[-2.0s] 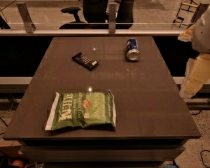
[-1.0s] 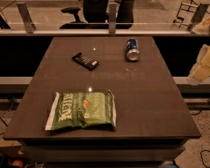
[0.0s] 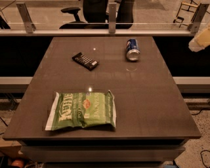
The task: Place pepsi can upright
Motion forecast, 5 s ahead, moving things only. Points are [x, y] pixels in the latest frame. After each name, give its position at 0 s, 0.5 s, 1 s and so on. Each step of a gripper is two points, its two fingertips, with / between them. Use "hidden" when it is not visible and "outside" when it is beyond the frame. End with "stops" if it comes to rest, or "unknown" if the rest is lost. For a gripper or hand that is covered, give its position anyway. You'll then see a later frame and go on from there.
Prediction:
robot gripper: [192, 48]/[209, 13] [187, 33]/[209, 5] [180, 24]/[209, 0] [166, 21]/[209, 0] [147, 22]/[208, 0] [137, 25]/[196, 5] [134, 26]/[189, 7] [130, 25]/[184, 9] [128, 26]/[179, 13] [126, 27]/[175, 17] [125, 28]/[171, 22]

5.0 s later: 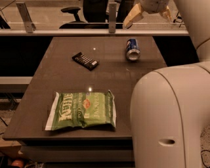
robot gripper: [125, 28]/[171, 22] [122, 31]/[166, 25] [120, 33]/[162, 29] [119, 36]/[161, 32] [118, 38]/[159, 35] [116, 42]/[156, 40] [113, 47]/[151, 46] [115, 50]/[147, 50] [119, 53]/[143, 52] [123, 55]/[141, 53] [125, 55]/[143, 52]

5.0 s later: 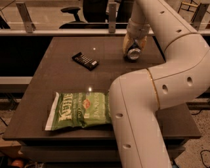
blue Pepsi can: [134, 49] [138, 43] [144, 32] [149, 17] [150, 7] [146, 4] [143, 2] [142, 5] [140, 7] [138, 8] [137, 8]
robot gripper: [125, 55]/[143, 52] [129, 49]/[147, 46] [135, 38]/[154, 35] [139, 25]/[158, 20] [141, 14]/[157, 8] [137, 10]/[152, 4] [135, 9]/[147, 2] [133, 11]/[143, 5] [131, 15]/[139, 8] [129, 18]/[137, 10] [129, 18]/[136, 10]

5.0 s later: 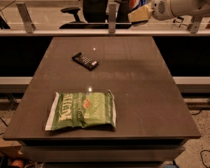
blue Pepsi can: [137, 8] [137, 9] [136, 10] [137, 12] [138, 15] [139, 18] [141, 19] [142, 21] [143, 24] [143, 29] [142, 32]
robot gripper: [129, 18]/[136, 10] [128, 19]/[135, 11] [128, 20]/[135, 13] [129, 23]/[135, 15] [130, 25]/[136, 18] [131, 28]/[138, 19] [133, 29]/[140, 21] [134, 31]/[142, 22] [136, 33]/[143, 25] [137, 38]/[144, 29] [136, 41]/[142, 33]

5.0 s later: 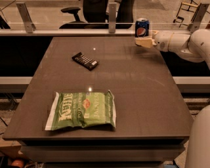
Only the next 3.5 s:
blue Pepsi can: [142, 32] [140, 34] [139, 36] [138, 37] [137, 38] [136, 38] stops
robot gripper: [136, 41]/[142, 33] [134, 43]/[140, 35] [133, 44]/[139, 36] [131, 45]/[139, 37] [130, 45]/[138, 37] [129, 46]/[137, 38] [127, 46]/[136, 38] [126, 53]/[137, 33]

